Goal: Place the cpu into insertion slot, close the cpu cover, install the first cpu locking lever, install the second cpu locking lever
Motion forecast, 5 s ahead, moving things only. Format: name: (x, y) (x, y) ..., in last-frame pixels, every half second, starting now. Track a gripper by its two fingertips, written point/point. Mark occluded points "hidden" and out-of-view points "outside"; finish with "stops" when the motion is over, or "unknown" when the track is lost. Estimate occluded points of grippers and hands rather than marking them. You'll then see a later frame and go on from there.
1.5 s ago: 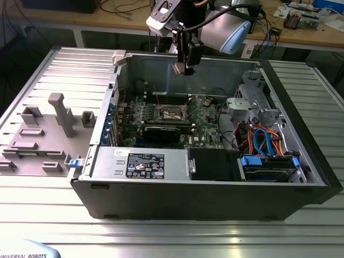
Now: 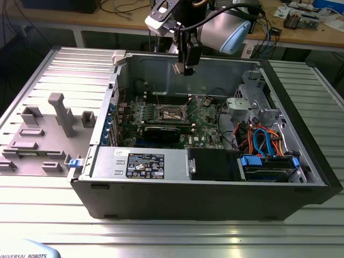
silver cpu chip: (183, 67) (183, 67) (183, 68) (183, 69) (183, 71) (183, 73) (183, 75) (182, 76) stops
gripper: (187, 75)/(182, 64) (187, 75)/(182, 64) (187, 75)/(182, 64) (185, 76)/(182, 66) (185, 79)/(182, 68) (184, 80)/(182, 70) (184, 83)/(182, 72) stops

